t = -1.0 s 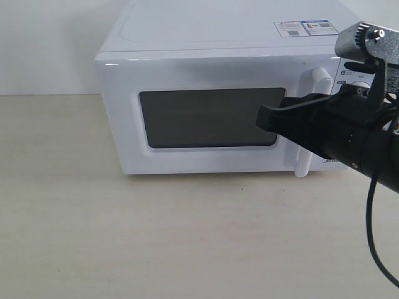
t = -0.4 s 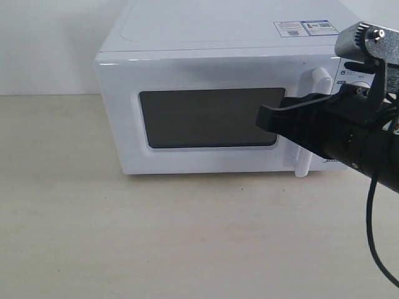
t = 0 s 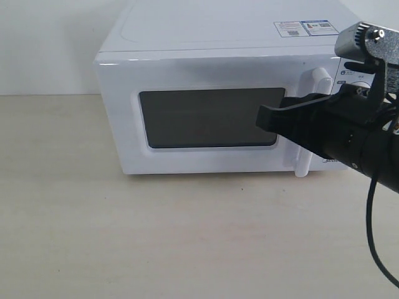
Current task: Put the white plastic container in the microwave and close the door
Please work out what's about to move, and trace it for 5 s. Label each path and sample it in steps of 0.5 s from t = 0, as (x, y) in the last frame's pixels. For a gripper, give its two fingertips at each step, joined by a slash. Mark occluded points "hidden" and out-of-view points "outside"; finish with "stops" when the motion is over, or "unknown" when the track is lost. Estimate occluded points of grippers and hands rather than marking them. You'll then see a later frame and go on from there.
robot's right gripper: (284, 102)/(284, 102) (284, 102)/(284, 102) (284, 102)/(284, 102) (284, 102)/(284, 102) (284, 102)/(284, 102) (285, 99)/(285, 99) (356, 71)/(356, 71) outside outside outside outside

